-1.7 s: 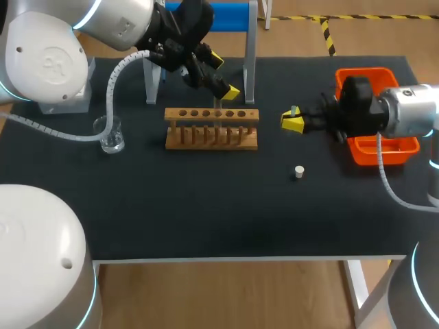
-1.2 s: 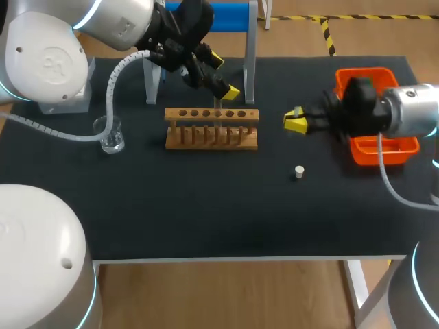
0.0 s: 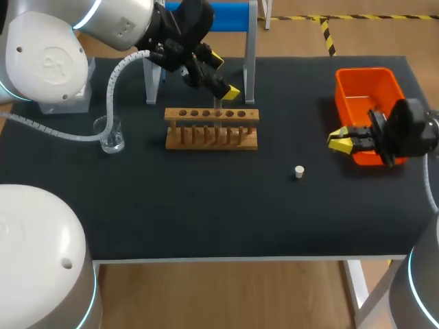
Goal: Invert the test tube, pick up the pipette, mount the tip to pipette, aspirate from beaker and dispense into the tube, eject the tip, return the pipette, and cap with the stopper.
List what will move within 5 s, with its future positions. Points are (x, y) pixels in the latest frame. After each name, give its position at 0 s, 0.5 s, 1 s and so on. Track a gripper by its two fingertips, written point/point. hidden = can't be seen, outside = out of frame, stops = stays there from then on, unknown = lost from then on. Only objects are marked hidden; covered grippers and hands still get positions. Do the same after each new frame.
robot's left gripper: (223, 65)/(237, 92) (223, 65)/(237, 92) (223, 66)/(237, 92) (175, 54)/(194, 78) (133, 42)/(158, 62) (127, 45)/(159, 60) (138, 41)/(172, 56) (140, 41)/(175, 54) (144, 39)/(180, 49) (145, 36)/(179, 42) (146, 30)/(180, 32)

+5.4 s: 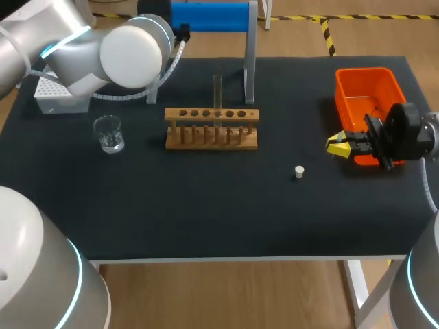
white and blue pipette: hidden hidden hidden (161, 36) (161, 36) (162, 36) (162, 36) (162, 36) (162, 36) (163, 32) (163, 18)
robot's left gripper: (148, 24)/(181, 25) (151, 22)/(179, 23) (153, 20)/(179, 22) (152, 17)/(179, 19) (156, 16)/(173, 17) (154, 17)/(172, 18) (154, 17)/(170, 18) (154, 17)/(171, 17) (155, 18)/(170, 18) (158, 15)/(167, 15) outside

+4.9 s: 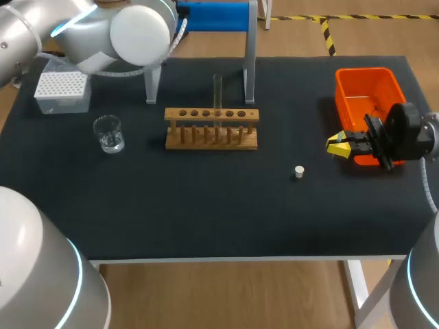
white and blue pipette: (164, 19) (159, 19) (154, 20) (150, 24) (146, 32) (148, 36) (167, 39) (196, 41) (218, 39) (227, 37) (228, 37)
robot's left gripper: outside outside outside outside (149, 7)/(153, 11) (151, 9)/(152, 13) (176, 19)/(177, 25) (202, 15)/(205, 21) (225, 9)/(229, 16) (238, 8)/(241, 15) (236, 6)/(239, 13)

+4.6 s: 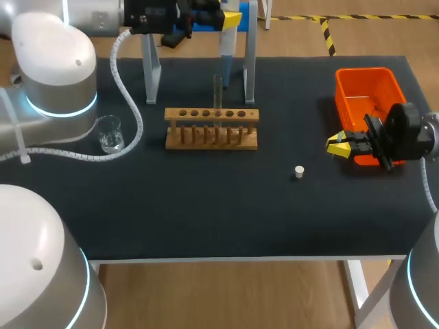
small translucent pipette tip: (338, 143) (338, 143) (338, 143) (337, 142) (323, 135) (291, 119) (266, 108) (243, 106) (231, 104) (226, 97) (225, 97)
robot's right gripper: (326, 147)/(325, 145) (326, 147)/(325, 145) (326, 147)/(325, 145) (326, 147)/(325, 145) (311, 142)/(310, 140) (276, 123)/(276, 121) (253, 113)/(252, 111) (230, 111)/(229, 109) (220, 110)/(220, 108) (214, 102)/(214, 100) (214, 101)/(214, 99)

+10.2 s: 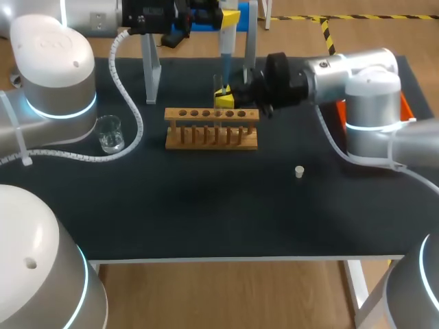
small translucent pipette tip: (224, 95) (224, 95) (227, 105) (232, 114) (232, 113) (231, 113) (231, 113) (228, 105) (224, 97) (221, 88) (222, 92)
robot's right gripper: (213, 100)/(212, 99) (213, 97)/(212, 95) (216, 112)/(216, 110) (221, 120)/(220, 118) (221, 119)/(220, 118) (220, 120)/(220, 118) (220, 120)/(220, 118) (220, 113)/(220, 111) (213, 101)/(212, 99) (210, 94)/(209, 92) (212, 103)/(211, 102)

